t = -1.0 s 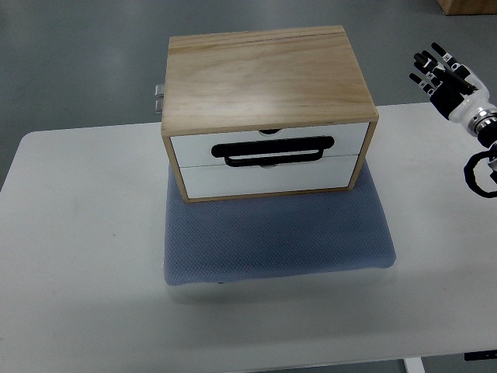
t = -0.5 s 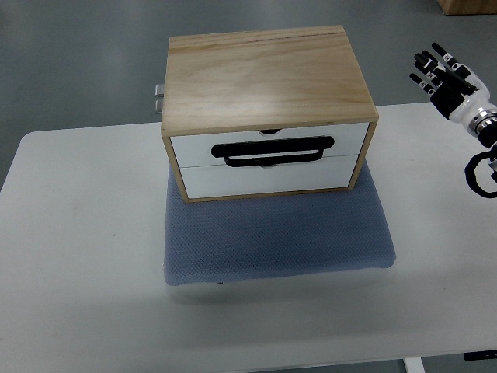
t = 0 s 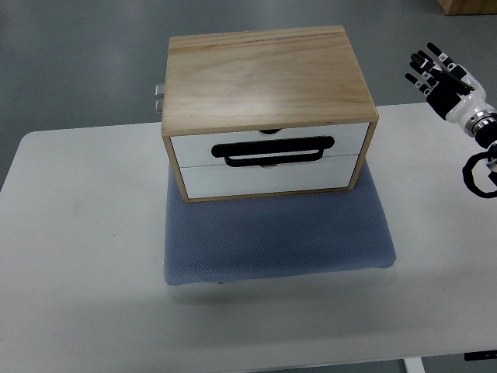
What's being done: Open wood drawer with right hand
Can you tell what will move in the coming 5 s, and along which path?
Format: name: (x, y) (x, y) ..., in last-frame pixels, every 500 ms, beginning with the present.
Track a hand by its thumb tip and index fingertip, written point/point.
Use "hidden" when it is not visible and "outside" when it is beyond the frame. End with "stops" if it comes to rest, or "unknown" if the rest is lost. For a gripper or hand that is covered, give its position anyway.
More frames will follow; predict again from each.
black and white robot hand: (432, 72)/(429, 44) (437, 68)/(435, 41) (439, 64)/(435, 35) (440, 59)/(435, 28) (447, 44)/(440, 10) outside outside (308, 124)/(247, 64) (277, 161)/(227, 109) (274, 186)/(226, 138) (278, 194)/(235, 149)

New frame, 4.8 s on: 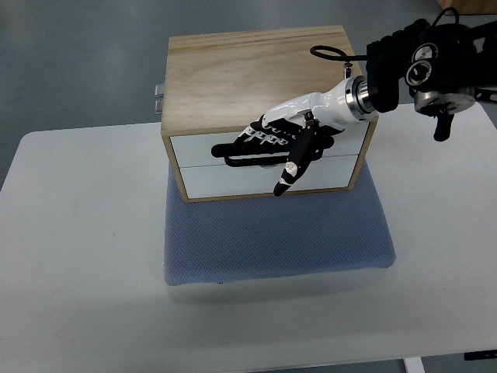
white-fronted wooden drawer with black handle: (270, 145) (270, 145) (271, 150) (273, 156) (275, 166) (277, 172) stops
black and white robot hand: (276, 194)/(231, 149) (281, 194)/(239, 149) (289, 204)/(246, 158) (296, 216)/(250, 171) (307, 233)/(254, 191) (316, 236)/(256, 194) (311, 209)/(248, 165) (305, 113)/(259, 75) outside outside (428, 2)/(435, 0)

